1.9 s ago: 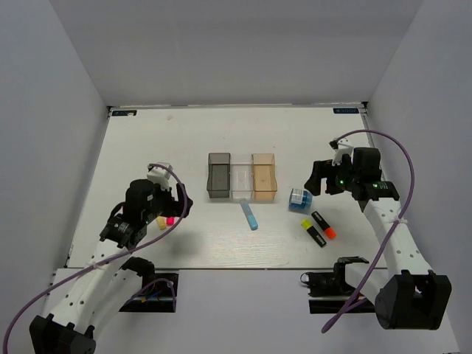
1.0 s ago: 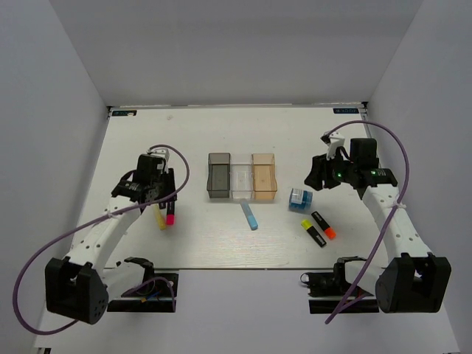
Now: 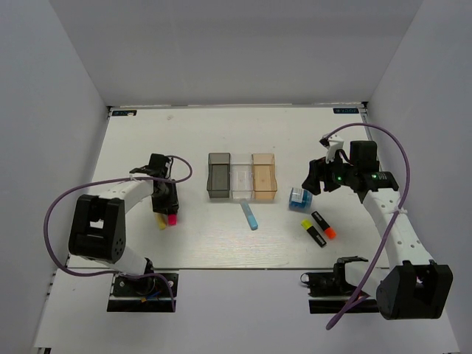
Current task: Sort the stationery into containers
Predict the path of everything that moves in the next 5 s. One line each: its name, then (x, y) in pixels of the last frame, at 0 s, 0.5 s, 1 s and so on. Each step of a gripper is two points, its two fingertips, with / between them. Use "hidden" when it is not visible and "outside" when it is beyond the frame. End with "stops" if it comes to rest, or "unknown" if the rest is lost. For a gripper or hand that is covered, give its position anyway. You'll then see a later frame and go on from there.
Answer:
pink-capped black highlighter: (172, 211) (173, 210) (203, 163) (219, 170) (225, 176) stops
green-capped black highlighter: hidden hidden (161, 195) (161, 195) (161, 195) (161, 195) (161, 195) (163, 193) (191, 167) (217, 171) (217, 178)
robot's left gripper: (166, 212)/(176, 210) (170, 209)/(177, 209) (199, 162)/(206, 161) (219, 171)/(225, 171) (220, 170)/(224, 170) (157, 184)/(173, 179) (154, 198)/(168, 194) (160, 194)/(167, 192) (187, 166)/(193, 165) (220, 171)/(226, 171) (215, 167)/(230, 167)
robot's right gripper: (303, 185)/(318, 178) (302, 186)/(320, 178) (305, 187)/(313, 182) (304, 189)/(314, 184) (303, 190)/(316, 183) (303, 195)/(313, 189) (304, 196)/(313, 190) (304, 196)/(313, 190) (308, 196)/(313, 193) (318, 201)/(324, 198) (320, 208)/(330, 202)

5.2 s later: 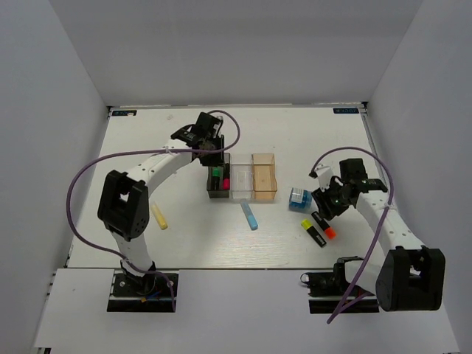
orange-capped black highlighter: (324, 225) (324, 225) (324, 224) (287, 201) (233, 169) (225, 159) (221, 173) stops
robot's left gripper: (219, 165)/(225, 165) (209, 202)/(225, 205) (196, 213)/(213, 215) (189, 218)/(205, 220) (181, 221)/(198, 221) (176, 225)/(193, 224) (175, 227)/(192, 226) (211, 220)/(211, 220) (242, 213)/(256, 216) (216, 210)/(233, 212) (195, 218)/(213, 220)
robot's right gripper: (321, 216)/(329, 209) (320, 234)/(329, 225) (324, 228)/(328, 224) (301, 187)/(304, 183) (228, 169)/(232, 167) (223, 164)/(228, 163) (213, 174)/(223, 173) (248, 159)/(248, 159) (298, 208)/(308, 203) (298, 232)/(309, 227) (302, 234)/(313, 229)

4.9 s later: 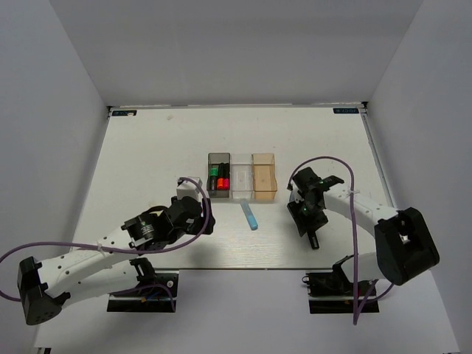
yellow-capped black highlighter: (311, 234) (311, 234) (306, 230) (255, 178) (219, 163) (221, 169) (220, 173) stops
pale yellow stick: (158, 215) (158, 215) (158, 215) hidden (158, 215) (158, 215) (158, 215) (168, 202) (208, 170) (242, 167) (244, 176)
robot's left gripper: (196, 218)/(214, 220) (190, 221)/(209, 222) (186, 221)/(204, 221) (159, 217)/(177, 209) (154, 222)/(170, 212) (154, 224)/(170, 214) (155, 227)/(167, 220) (160, 222)/(165, 219) (215, 173)/(221, 173) (241, 175)/(247, 175) (240, 174)/(245, 175)
robot's right gripper: (301, 234)/(313, 230) (305, 233)/(315, 230) (300, 229)/(306, 227) (242, 159)/(246, 158) (217, 160)/(222, 160) (214, 165)/(227, 164) (230, 161)/(234, 160) (254, 180)/(267, 171) (281, 204)/(288, 198) (283, 202)/(291, 195) (271, 214)/(277, 207)

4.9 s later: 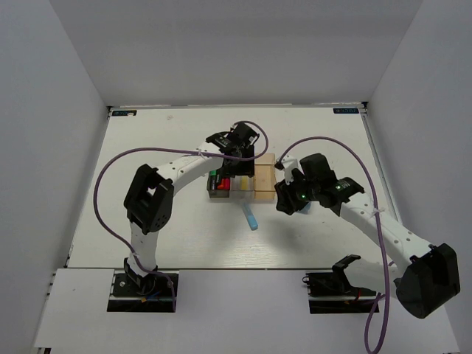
light blue stick: (249, 215) (248, 215) (247, 214) (242, 211) (239, 188) (238, 164) (239, 169) (240, 175) stops
robot's left gripper: (236, 176)/(251, 176) (180, 194)/(201, 193) (155, 222)/(177, 219) (155, 224)/(177, 220) (160, 224)/(181, 220) (161, 224)/(182, 220) (162, 226)/(183, 222) (174, 224)/(175, 224) (173, 223)/(189, 222) stops
robot's right gripper: (277, 207)/(284, 200) (255, 226)/(261, 219) (245, 218)/(253, 211) (248, 225)/(251, 221) (234, 185)/(238, 181) (237, 166)/(241, 164) (237, 168)/(244, 166) (259, 161)/(259, 161) (294, 187)/(318, 185) (292, 193)/(314, 196) (292, 194)/(310, 198)

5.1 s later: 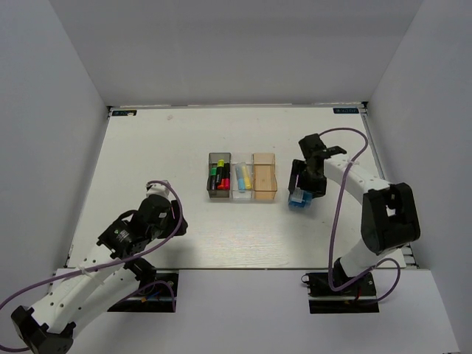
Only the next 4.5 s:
blue jar with white label: (300, 197) (283, 169) (269, 167) (267, 170) (266, 171) (265, 172) (265, 172) (265, 173) (265, 177) (264, 178)
robot's right gripper: (292, 193)/(310, 197) (280, 168)/(297, 167) (262, 164)/(278, 164) (258, 168)/(276, 167) (257, 169)/(275, 168) (256, 170)/(274, 168) (255, 170)/(274, 168) (255, 170)/(274, 168) (253, 169)/(273, 167) (271, 170)/(293, 161)

